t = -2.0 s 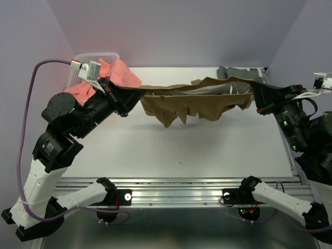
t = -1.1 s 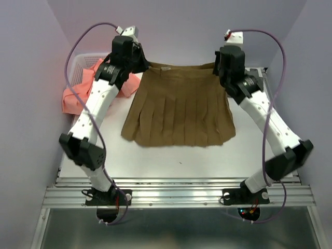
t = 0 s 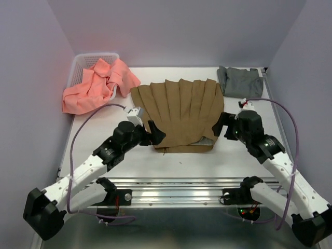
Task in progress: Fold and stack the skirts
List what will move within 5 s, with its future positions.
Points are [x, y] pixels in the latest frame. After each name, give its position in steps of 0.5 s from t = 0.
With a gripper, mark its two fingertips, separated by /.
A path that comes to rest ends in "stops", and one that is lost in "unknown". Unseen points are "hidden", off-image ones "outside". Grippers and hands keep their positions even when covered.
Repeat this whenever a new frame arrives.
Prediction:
brown pleated skirt: [180, 114] [180, 114] [179, 117] [177, 120] [177, 120] [177, 120] [177, 120] [176, 126] [186, 112] [185, 96] [184, 81]
robot's left gripper: [151, 134]/[165, 134] [160, 120]/[175, 119] [162, 142]/[176, 141] [152, 151]/[166, 148] [144, 156]/[159, 150] [152, 158]/[160, 155] [155, 156]/[155, 156] [151, 158]/[151, 158] [155, 116]/[155, 116] [154, 77]/[154, 77] [151, 46]/[151, 46]
robot's right gripper: [213, 127]/[230, 130] [196, 121]/[211, 123] [195, 146]/[209, 148] [202, 149]/[217, 152] [208, 143]/[225, 147] [208, 147]/[220, 151] [214, 148]/[215, 148] [216, 149]/[216, 149] [223, 106]/[223, 106] [236, 70]/[236, 70] [227, 41]/[228, 41]

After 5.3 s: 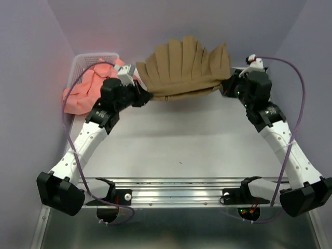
brown pleated skirt: [184, 71] [177, 121] [175, 128] [176, 129] stops
robot's left gripper: [152, 94]/[152, 94] [147, 152]/[160, 150] [151, 134]/[165, 130] [151, 144]/[165, 140] [152, 143]/[167, 140] [199, 140]/[213, 146] [210, 157]/[222, 167] [208, 158]/[219, 167] [208, 159]/[219, 167] stops
robot's right gripper: [225, 82]/[225, 82] [221, 128]/[237, 135] [199, 134]/[212, 137] [195, 152]/[209, 155] [202, 142]/[218, 145] [216, 95]/[232, 102] [219, 101]/[234, 107] [220, 105]/[227, 107] [219, 105]/[221, 105] [218, 98]/[218, 98] [224, 92]/[229, 94]

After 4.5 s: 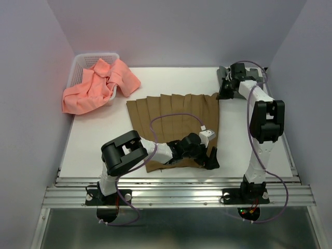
robot's left gripper: [208, 160]/[219, 167] [208, 161]/[218, 169] [208, 162]/[218, 169] [208, 162]/[218, 169] [208, 162]/[218, 169] [208, 162]/[218, 169] [208, 163]/[219, 169] [209, 164]/[219, 171] [210, 165]/[220, 172] [208, 166]/[219, 173] [201, 163]/[214, 171]
robot's right gripper: [218, 98]/[218, 98] [224, 92]/[229, 94] [218, 93]/[229, 95] [215, 100]/[219, 101] [204, 88]/[204, 88] [221, 89]/[221, 89] [231, 99]/[231, 99] [225, 96]/[232, 98] [218, 96]/[230, 100] [211, 106]/[222, 112] [218, 95]/[231, 99]

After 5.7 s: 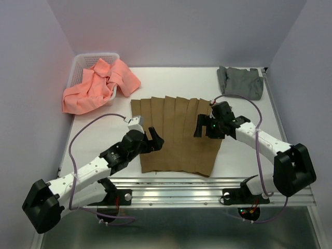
brown pleated skirt: [179, 134] [178, 135] [176, 136] [176, 136] [177, 135] [177, 135] [177, 135] [177, 135] [176, 135] [170, 138] [168, 141]
robot's left gripper: [148, 142]/[163, 140] [154, 151]/[168, 148] [160, 159]/[174, 157] [120, 135]/[133, 124] [112, 140]/[123, 129] [120, 128]/[122, 127] [122, 125]/[122, 125] [121, 126]/[121, 126] [118, 125]/[118, 125] [110, 117]/[110, 117] [113, 104]/[113, 104]
robot's right gripper: [194, 135]/[210, 136] [197, 137]/[213, 138] [195, 127]/[211, 126] [165, 159]/[178, 147] [152, 187]/[163, 171] [153, 186]/[165, 172] [154, 183]/[161, 174] [156, 179]/[160, 174] [159, 175]/[159, 174] [149, 176]/[149, 176] [151, 170]/[151, 169]

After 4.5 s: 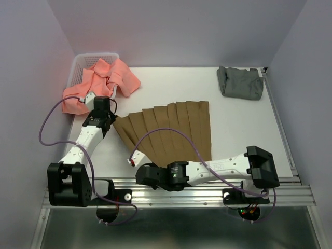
brown pleated skirt: [170, 138] [168, 141] [174, 139] [175, 133] [178, 133] [182, 136] [185, 139] [187, 141] stops
robot's left gripper: [110, 117]/[110, 117] [113, 104]/[113, 104] [140, 87]/[140, 87] [167, 79]/[167, 79] [188, 83]/[188, 83] [196, 89]/[196, 89] [202, 97]/[202, 97] [205, 99]/[205, 99] [208, 103]/[208, 103] [202, 105]/[216, 107] [194, 92]/[210, 93]
robot's right gripper: [149, 176]/[149, 176] [151, 170]/[151, 169] [165, 160]/[166, 160] [178, 160]/[179, 160] [189, 163]/[189, 163] [196, 163]/[197, 163] [206, 165]/[206, 165] [202, 168]/[202, 168] [204, 173]/[205, 173] [197, 162]/[215, 163] [188, 160]/[204, 158]

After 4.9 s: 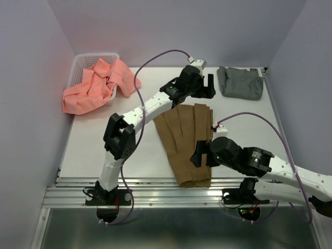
brown pleated skirt: [187, 142] [187, 142] [187, 142] [187, 142] [185, 139] [184, 130] [184, 127] [184, 126] [185, 126] [182, 125] [179, 125]
robot's left gripper: [199, 91]/[215, 93] [169, 129]/[184, 129] [170, 134]/[184, 134] [172, 146]/[186, 146] [173, 148]/[188, 149] [170, 138]/[185, 136] [156, 118]/[172, 115] [161, 117]/[176, 115] [161, 116]/[175, 114] [155, 124]/[169, 121] [164, 95]/[179, 94]
robot's right gripper: [190, 158]/[207, 156] [188, 172]/[204, 169] [182, 169]/[198, 165] [187, 171]/[203, 169] [187, 165]/[203, 165] [184, 150]/[200, 149] [170, 157]/[179, 151] [167, 169]/[175, 163] [170, 170]/[178, 163] [176, 166]/[187, 162] [182, 163]/[196, 163]

